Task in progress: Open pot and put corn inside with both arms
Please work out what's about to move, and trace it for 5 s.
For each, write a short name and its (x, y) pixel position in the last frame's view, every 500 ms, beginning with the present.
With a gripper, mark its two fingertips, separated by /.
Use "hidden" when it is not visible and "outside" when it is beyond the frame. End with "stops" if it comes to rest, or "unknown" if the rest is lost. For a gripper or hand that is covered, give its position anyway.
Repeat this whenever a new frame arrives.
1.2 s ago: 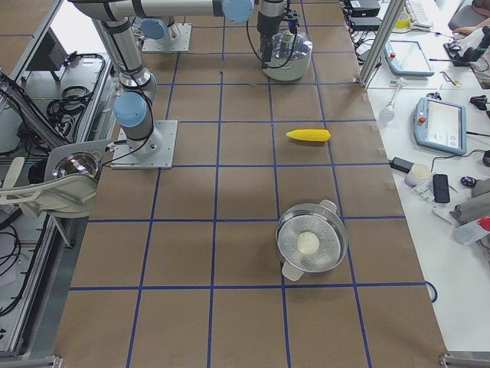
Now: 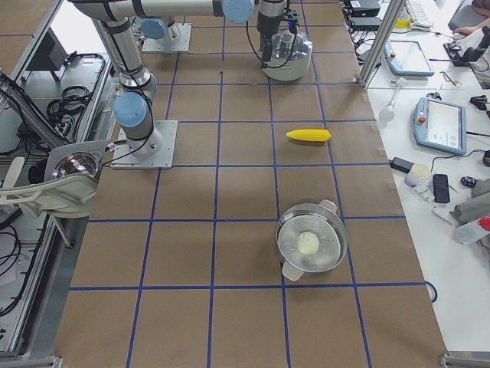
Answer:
right gripper: (265, 68)/(265, 60) (265, 68)/(265, 60) (265, 68)/(265, 60) (266, 69)/(266, 61) (276, 79)/(276, 71) (287, 89)/(287, 81) (298, 112)/(298, 103) (305, 130)/(305, 121) (307, 140)/(307, 130) (308, 141)/(307, 132) (308, 136)/(308, 128)

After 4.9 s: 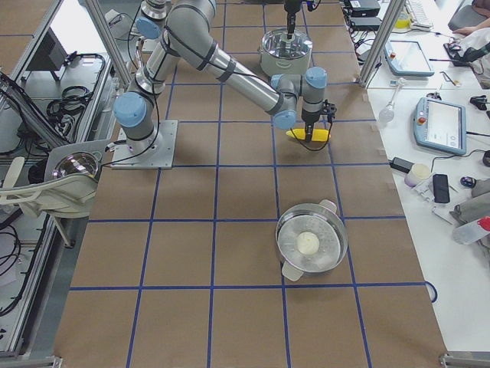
yellow corn cob: (309, 135) (309, 107) (310, 80) (306, 55) (295, 33) (291, 38) (289, 45) (286, 51) stops
glass pot lid: (286, 42) (283, 30) (280, 19) (276, 12) (268, 14) (268, 18) (268, 22) stops
right gripper: (308, 140)/(308, 133) (309, 113)/(309, 105) (311, 85)/(310, 77) (307, 60)/(306, 52) (296, 38)/(295, 31) (296, 38)/(294, 31) (296, 39)/(293, 32) (296, 41)/(293, 34) (285, 50)/(283, 42) (275, 59)/(274, 51) (264, 62)/(264, 54)
left gripper: (289, 39)/(289, 34) (286, 27)/(286, 22) (282, 15)/(282, 11) (277, 8)/(277, 5) (269, 11)/(269, 7) (269, 14)/(269, 10) (269, 17)/(269, 14) (269, 21)/(269, 17) outside outside outside

